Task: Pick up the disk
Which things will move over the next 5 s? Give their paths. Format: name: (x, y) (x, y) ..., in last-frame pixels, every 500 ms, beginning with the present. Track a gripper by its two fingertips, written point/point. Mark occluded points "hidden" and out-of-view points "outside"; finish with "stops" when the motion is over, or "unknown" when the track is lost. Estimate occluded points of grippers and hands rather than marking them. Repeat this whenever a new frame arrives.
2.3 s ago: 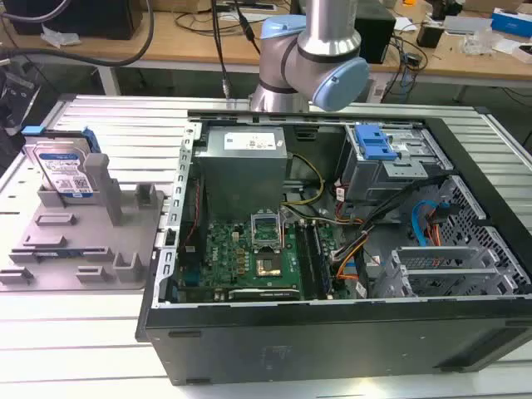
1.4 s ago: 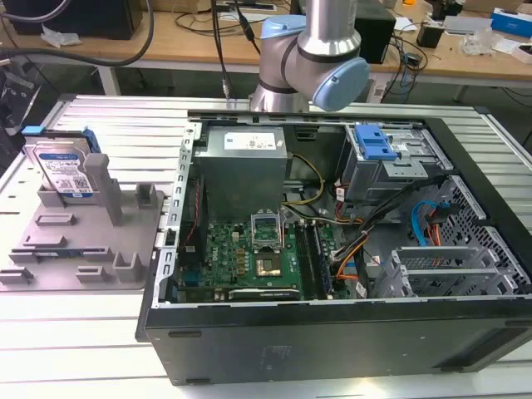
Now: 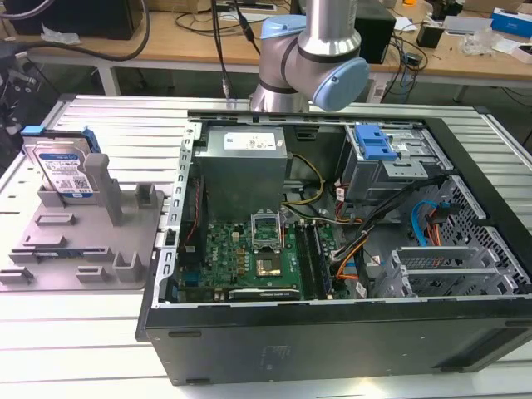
black two-finger gripper: (11, 159)/(22, 143) (16, 155)/(24, 143) (21, 151)/(24, 142) (27, 147)/(25, 141) (32, 144)/(25, 141) (36, 141)/(24, 142) (37, 140)/(23, 143) (37, 139)/(22, 144) stops

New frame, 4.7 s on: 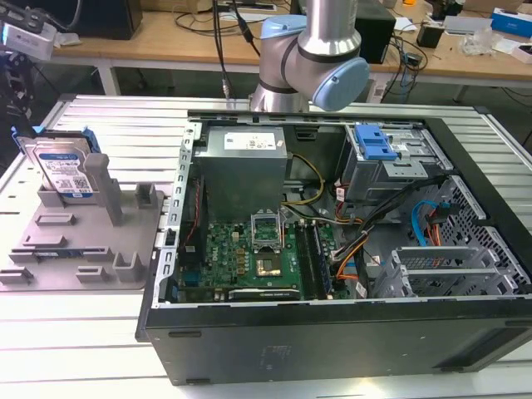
black two-finger gripper: (35, 137)/(19, 146) (34, 136)/(18, 147) (33, 135)/(17, 149) (37, 131)/(19, 149) (41, 126)/(22, 148) (43, 119)/(22, 142) (42, 118)/(21, 141) (39, 117)/(18, 141) (39, 118)/(19, 142) (41, 120)/(22, 143) (43, 122)/(24, 144)

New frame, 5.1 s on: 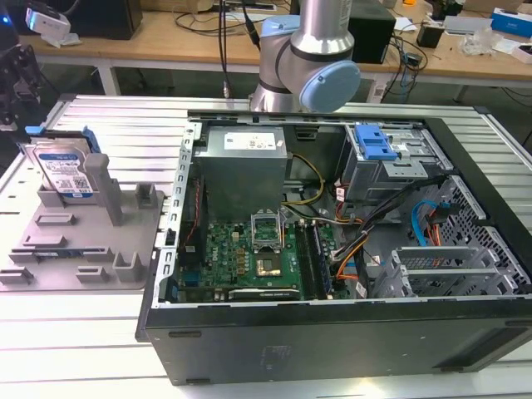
black two-finger gripper: (43, 122)/(24, 145) (44, 124)/(26, 145) (45, 125)/(27, 147) (46, 127)/(27, 148) (46, 129)/(29, 150) (47, 131)/(30, 151) (48, 132)/(31, 153) (48, 134)/(32, 154) (47, 135)/(33, 155) stops

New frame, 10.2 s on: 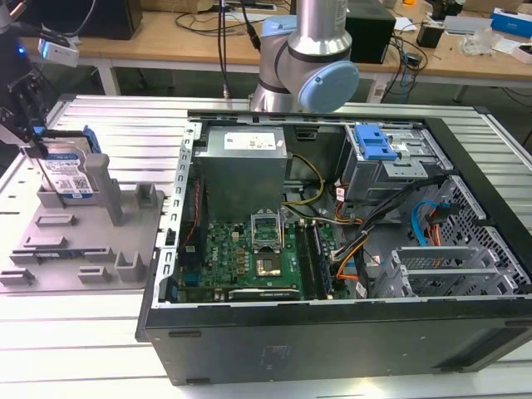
hard disk in blue caddy: (66, 167) (65, 165) (63, 163) (62, 161) (57, 150) (53, 139) (48, 128) (43, 117) (37, 105) (31, 91) (24, 77)
black two-finger gripper: (44, 147)/(40, 158) (42, 145)/(38, 156) (41, 143)/(36, 154) (39, 141)/(34, 152) (32, 128)/(27, 139) (25, 116)/(20, 127) (19, 103)/(14, 114) (12, 90)/(7, 101) outside outside outside

